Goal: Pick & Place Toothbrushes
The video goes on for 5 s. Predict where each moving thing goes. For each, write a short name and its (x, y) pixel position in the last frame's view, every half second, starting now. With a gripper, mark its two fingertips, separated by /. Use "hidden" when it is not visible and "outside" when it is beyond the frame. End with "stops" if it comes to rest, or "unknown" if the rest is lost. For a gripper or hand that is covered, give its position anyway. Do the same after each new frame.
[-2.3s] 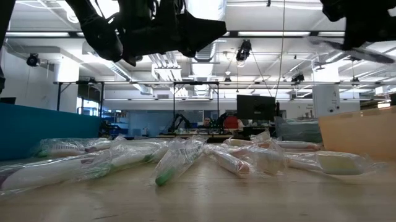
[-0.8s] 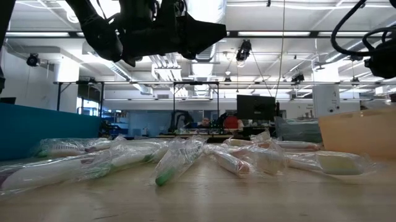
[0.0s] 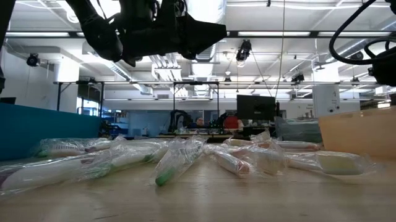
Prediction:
robot's left gripper: (225, 33)/(224, 28) (225, 33)/(224, 28) (225, 34)/(224, 28) (225, 34)/(224, 28) (225, 34)/(224, 28) (223, 62)/(226, 57) (176, 101)/(185, 100) (139, 114)/(150, 115) (131, 126)/(143, 127) (130, 145)/(141, 146) (137, 146)/(145, 146)
robot's right gripper: outside outside (387, 71)/outside (345, 41)/(349, 47) (312, 17)/(313, 19) (300, 27)/(300, 27) (303, 50)/(303, 50) (304, 53)/(304, 53) stops

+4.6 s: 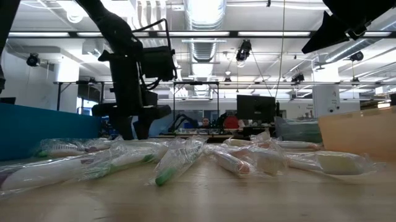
wrapped green and white toothbrush: (140, 142) (146, 142) (162, 136) (190, 113) (208, 83) (213, 69) (214, 69) (214, 69) (212, 68) (209, 65) (207, 62)
robot's left gripper: (129, 147)/(141, 148) (139, 146)/(145, 146) (172, 137)/(174, 137) (203, 113)/(204, 112) (226, 78)/(227, 76) (228, 70)/(229, 68) stops
robot's right gripper: (303, 52)/(303, 52) (303, 53)/(303, 53) (304, 53)/(304, 53) (304, 55)/(304, 55) (282, 46)/(282, 45) (264, 47)/(263, 41) (257, 66)/(252, 53) (249, 74)/(245, 62) (242, 75)/(240, 68) (241, 80)/(240, 78) (240, 80)/(240, 78)

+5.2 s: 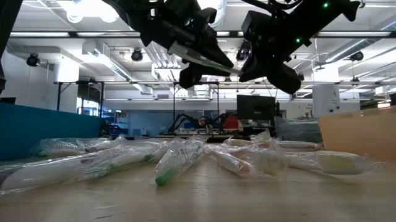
wrapped green and white toothbrush: (206, 60) (207, 60) (207, 61) (210, 72) (228, 97) (250, 104) (255, 84) (250, 46) (254, 28) (265, 43) (277, 41)
robot's left gripper: (228, 74)/(231, 66) (226, 79)/(233, 64) (227, 75)/(233, 62) (212, 87)/(220, 81) (194, 92)/(202, 93) (183, 100)/(191, 102) (192, 104)/(201, 104) (204, 97)/(212, 93) (207, 61)/(207, 51) (210, 41)/(202, 26) (207, 40)/(199, 22)
robot's right gripper: (240, 80)/(240, 78) (241, 80)/(240, 78) (240, 82)/(239, 80) (245, 92)/(244, 91) (266, 111)/(265, 110) (278, 112)/(278, 111) (286, 107)/(286, 106) (275, 64)/(276, 63) (275, 35)/(276, 35) (294, 50)/(294, 49) (304, 45)/(306, 45)

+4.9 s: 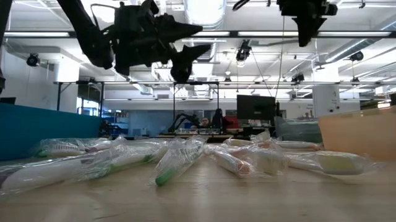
wrapped green and white toothbrush: (275, 43) (288, 43) (301, 71) (312, 91) (311, 107) (311, 119) (308, 123) stops
robot's left gripper: (209, 46)/(201, 29) (207, 42)/(198, 24) (206, 46)/(198, 27) (206, 46)/(198, 28) (206, 49)/(198, 30) (206, 49)/(198, 30) (206, 49)/(198, 31) (206, 49)/(198, 31) (206, 51)/(198, 32) (206, 52)/(198, 34) (205, 55)/(198, 36)
robot's right gripper: (303, 47)/(304, 47) (308, 44)/(310, 44) (331, 71)/(333, 71) (339, 92)/(340, 92) (336, 108)/(338, 107) (338, 119)/(339, 118) (336, 122)/(338, 121) (335, 123)/(339, 120) (330, 120)/(336, 115) (313, 104)/(318, 101) (295, 86)/(298, 85)

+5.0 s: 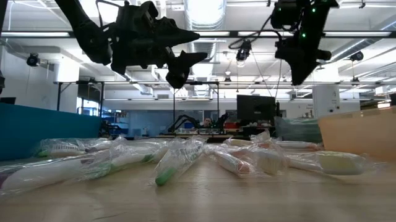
robot's left gripper: (205, 55)/(198, 36) (205, 55)/(198, 37) (202, 64)/(193, 47) (206, 51)/(192, 43) (202, 53)/(187, 54) (191, 69)/(176, 77) (191, 70)/(176, 82) (208, 76)/(190, 89) (197, 105)/(176, 118) (191, 137)/(169, 147) (189, 146)/(166, 154)
robot's right gripper: (295, 86)/(298, 85) (280, 68)/(280, 68) (295, 83)/(295, 83) (309, 100)/(309, 100) (291, 61)/(291, 61) (286, 52)/(286, 52) stops

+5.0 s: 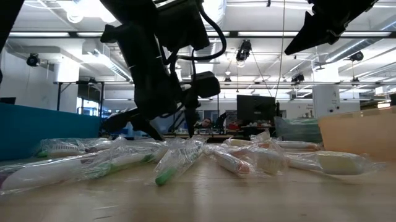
wrapped purple and white toothbrush: (166, 150) (165, 150) (164, 150) (168, 136) (187, 71) (184, 7) hidden hidden hidden hidden hidden
robot's left gripper: (189, 146)/(166, 154) (183, 149)/(165, 155) (176, 152)/(169, 154) (180, 141)/(177, 142) (197, 85)/(194, 87) (185, 14)/(184, 17) outside outside outside outside (106, 34)/(107, 34)

